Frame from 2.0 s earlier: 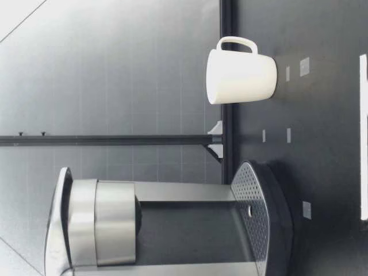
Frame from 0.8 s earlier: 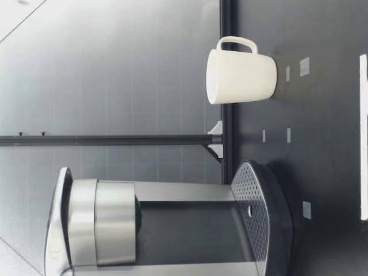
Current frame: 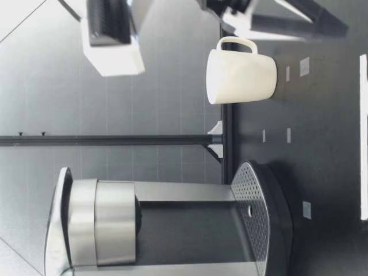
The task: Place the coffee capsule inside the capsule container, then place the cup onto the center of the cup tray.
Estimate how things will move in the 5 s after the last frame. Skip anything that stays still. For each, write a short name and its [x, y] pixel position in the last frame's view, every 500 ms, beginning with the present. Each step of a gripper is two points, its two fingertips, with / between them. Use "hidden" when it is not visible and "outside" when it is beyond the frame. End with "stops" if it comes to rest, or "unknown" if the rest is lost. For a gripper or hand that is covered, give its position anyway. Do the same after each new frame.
white coffee capsule: hidden hidden hidden hidden hidden hidden [310, 107] [181, 73] [143, 36] [138, 24] [133, 13]
robot's left gripper: outside outside outside outside outside outside outside [45, 239]/[44, 240] [71, 221]/[71, 221] [76, 203]/[78, 203] [75, 208]/[77, 208]
robot's right gripper: outside/[323, 35] outside/[330, 68] outside/[336, 84] outside/[344, 100] outside/[351, 106] outside/[363, 106] [299, 101]/[271, 112] [136, 58]/[152, 70] [121, 20]/[137, 32] outside/[127, 1] outside

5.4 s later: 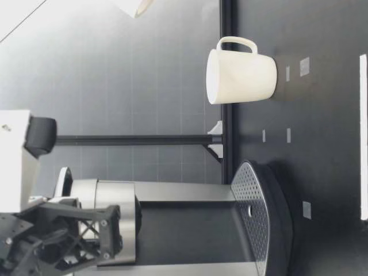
white coffee capsule: [129, 3] [128, 3] [127, 4] [126, 4] [126, 4] [122, 6] [101, 13] [32, 47] [10, 119] [30, 154] [49, 184]
silver coffee machine lid with handle: [70, 223] [68, 223] [63, 224] [55, 225] [47, 226] [37, 228] [32, 230] stops
silver capsule holder: [115, 223] [115, 223] [114, 223] [113, 223] [111, 223] [107, 219] [102, 213] stops
robot's left gripper: [68, 216]/[70, 216] [61, 215]/[63, 215] [21, 223]/[23, 223] outside outside outside outside outside outside stops
robot's right gripper: outside outside outside outside outside outside outside outside/[9, 36] outside [24, 168]/[26, 150] [41, 184]/[41, 165]

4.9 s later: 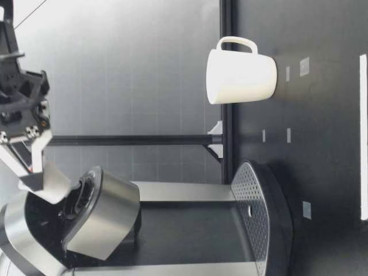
white coffee capsule: [46, 182] [59, 189] [63, 194] [69, 196] [74, 198] [74, 198] hidden hidden hidden hidden hidden
silver coffee machine lid with handle: [32, 230] [32, 230] [32, 230] [32, 230] [32, 230] [34, 230] [44, 228] [55, 226] [65, 223] [70, 223] [70, 223]
silver capsule holder: [102, 213] [102, 213] [102, 213] [102, 213] [102, 213] [103, 214] [109, 220] [114, 223] stops
robot's left gripper: outside outside outside outside outside outside outside outside [33, 218]/[32, 217] [10, 216]/[10, 215] [12, 260]/[12, 258]
robot's right gripper: [36, 181]/[37, 162] [48, 187]/[48, 168] [57, 194]/[55, 174] [59, 201]/[53, 175] [12, 171]/[16, 150] outside outside outside outside outside [74, 32]/[69, 28]

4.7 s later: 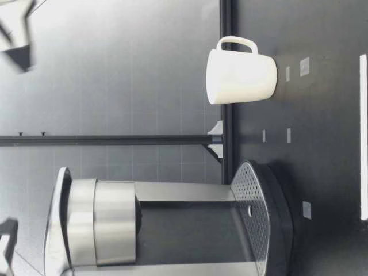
white mug: [241, 72] [241, 72] [241, 72] [241, 72] [241, 73] [241, 74] [235, 83] [209, 116] [189, 157] [198, 178] [211, 185]
robot's left gripper: [9, 227]/[8, 226] [7, 274]/[7, 273] outside outside outside outside outside outside outside outside outside
robot's right gripper: [25, 63]/[29, 56] [99, 24]/[91, 23] [172, 24]/[166, 33] [205, 29]/[192, 39] [221, 33]/[208, 42] [230, 37]/[221, 45] [225, 45]/[223, 47] [194, 90]/[193, 91] [178, 130]/[178, 129] [188, 148]/[187, 147] [198, 151]/[197, 150]

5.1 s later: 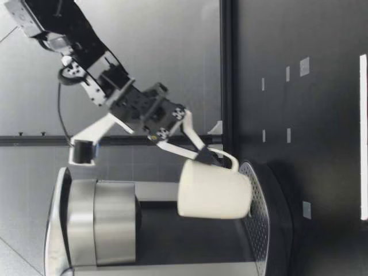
white mug: [214, 186] [215, 189] [213, 197] [221, 204] stops
robot's left gripper: outside outside outside outside outside [6, 242]/[6, 241] [30, 228]/[31, 227] [40, 227]/[40, 226] [48, 227]/[48, 226] [22, 213]/[22, 212] [40, 211]/[40, 210]
robot's right gripper: [203, 153]/[202, 152] [206, 158]/[205, 156] [205, 164]/[203, 163] [208, 174]/[202, 166] [183, 156]/[178, 147] [128, 128]/[135, 119] [136, 121]/[142, 114] [135, 122]/[141, 116] [138, 120]/[144, 114] stops

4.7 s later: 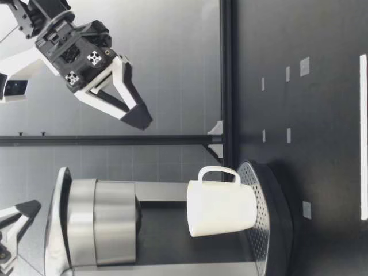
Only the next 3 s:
robot's left gripper: [32, 209]/[32, 208] [42, 208]/[42, 207] [44, 213]/[44, 211] [49, 212]/[49, 211] outside outside outside
robot's right gripper: [138, 121]/[143, 114] [138, 122]/[144, 117] [142, 120]/[147, 115] [142, 121]/[146, 116] [130, 122]/[136, 116] [64, 101]/[72, 98] [13, 90]/[30, 85]

